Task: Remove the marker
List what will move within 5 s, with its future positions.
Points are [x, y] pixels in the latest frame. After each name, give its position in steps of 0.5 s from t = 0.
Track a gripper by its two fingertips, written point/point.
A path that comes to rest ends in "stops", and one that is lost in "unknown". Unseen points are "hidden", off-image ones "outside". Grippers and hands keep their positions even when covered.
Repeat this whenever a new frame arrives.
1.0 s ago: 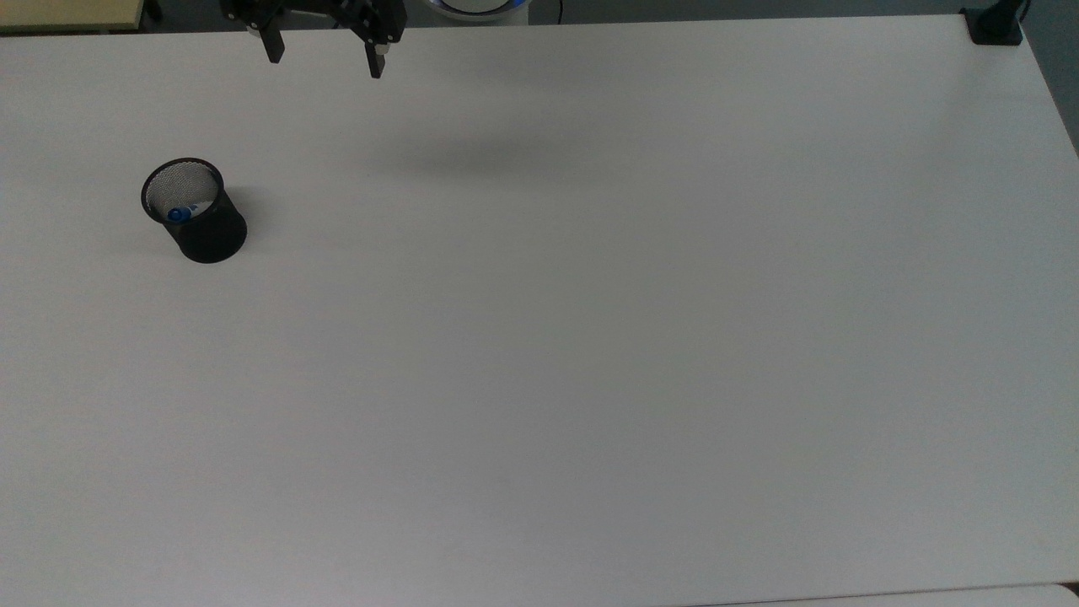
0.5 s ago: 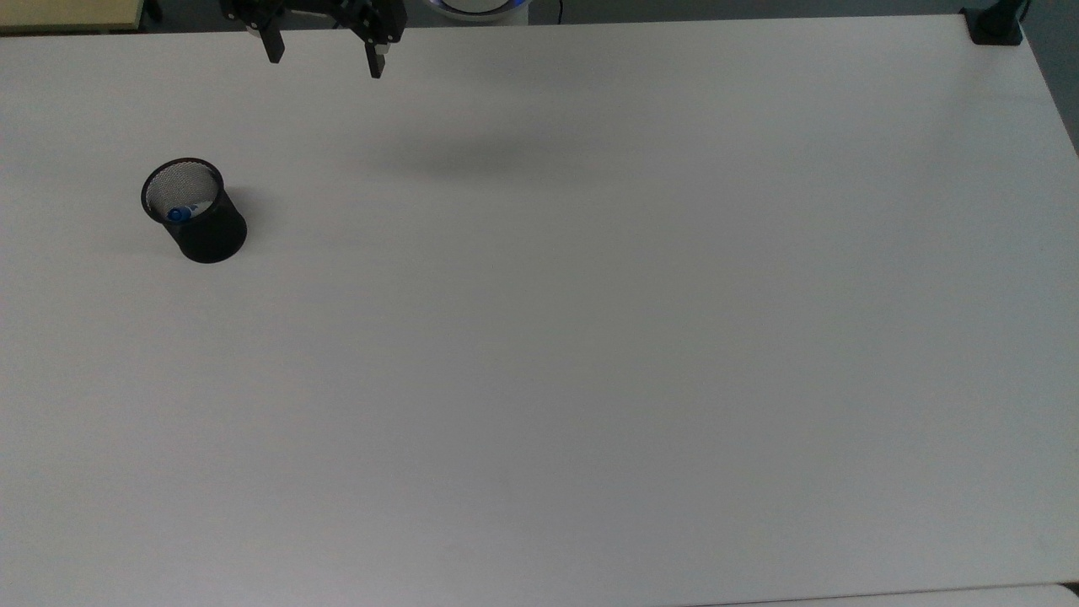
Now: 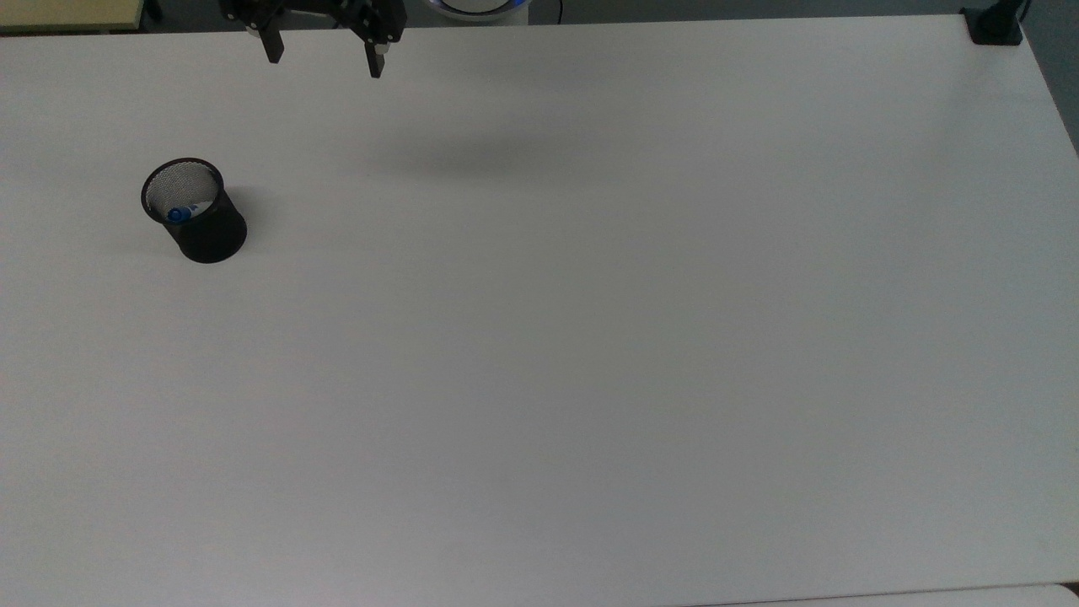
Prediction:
blue and white marker: [196, 211] [196, 211] [196, 211] [196, 211] [196, 211] [194, 211] [194, 209] [161, 143] [257, 125] [373, 170] [401, 202]
gripper: [281, 59]/[374, 73] [227, 52]/[324, 58] [125, 76]/[221, 83] [118, 148]/[208, 156] [117, 195]/[201, 204] [154, 219]/[197, 224] [170, 223]/[186, 225] [131, 147]/[149, 150] [221, 127]/[238, 128] [358, 198]/[372, 198] [383, 242]/[397, 243]

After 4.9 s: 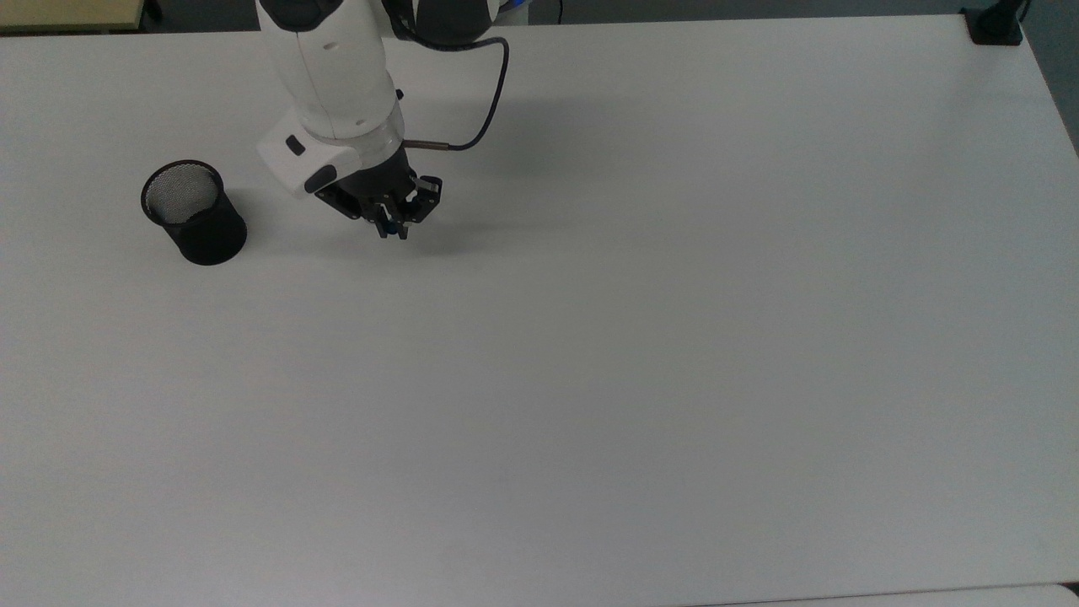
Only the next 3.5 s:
blue and white marker: [401, 196] [400, 228] [421, 235] [426, 239] [405, 238] stops
gripper: [385, 234]/[399, 235] [383, 272]/[397, 274] [379, 277]/[413, 282] [339, 251]/[415, 263] [302, 130]/[390, 151] [335, 55]/[424, 75] [306, 38]/[395, 55] [289, 36]/[383, 51]

